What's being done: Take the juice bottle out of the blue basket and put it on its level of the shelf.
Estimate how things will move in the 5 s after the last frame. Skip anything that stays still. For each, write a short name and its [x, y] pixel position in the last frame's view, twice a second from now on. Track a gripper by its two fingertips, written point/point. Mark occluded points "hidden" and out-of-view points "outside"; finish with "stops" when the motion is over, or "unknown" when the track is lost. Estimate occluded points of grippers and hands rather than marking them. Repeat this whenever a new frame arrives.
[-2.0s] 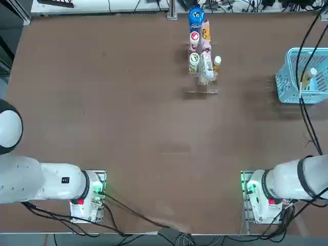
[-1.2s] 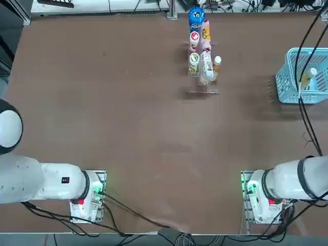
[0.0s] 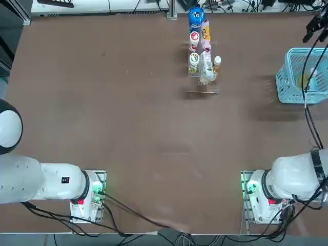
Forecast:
right gripper: [304, 42]/[321, 41] [308, 51]/[324, 50] [306, 58]/[322, 58] [305, 65]/[320, 64] [305, 70]/[320, 70] [305, 74]/[321, 73] [305, 75]/[319, 74] [304, 76]/[318, 76] stops

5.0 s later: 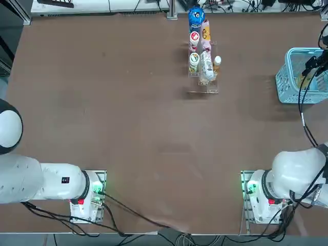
yellow juice bottle with white cap: [305, 79] [305, 79] [305, 79] [305, 79] [306, 78] [314, 69] [317, 48] [301, 37] [277, 32] [252, 29] [237, 33]
right gripper: [303, 75]/[316, 75] [303, 75]/[316, 75] [304, 75]/[315, 76] [304, 76]/[315, 76] [306, 74]/[318, 72] [321, 61]/[327, 61] [325, 39]/[327, 39] [309, 26]/[315, 27] [283, 23]/[289, 22] [256, 22]/[261, 19] [241, 29]/[244, 24]

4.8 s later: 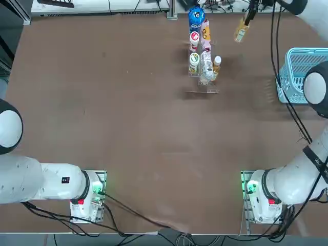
yellow juice bottle with white cap: [241, 30] [232, 37] [223, 41] [219, 44] [218, 45] [217, 47] stops
right gripper: [246, 25]/[250, 20] [236, 33]/[239, 27] [227, 38]/[228, 31] [223, 41]/[222, 33] [222, 42]/[220, 33] [221, 44]/[219, 35] [220, 45]/[218, 36] stops

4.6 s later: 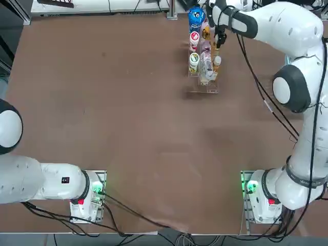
right gripper: [218, 48]/[216, 38] [218, 47]/[216, 36] [219, 46]/[217, 33] [224, 40]/[222, 26] [233, 29]/[232, 14] [244, 21]/[243, 8] [251, 13]/[253, 3] [260, 10]/[268, 5] [271, 12]/[286, 9] [274, 14]/[291, 12] [277, 16]/[295, 14]

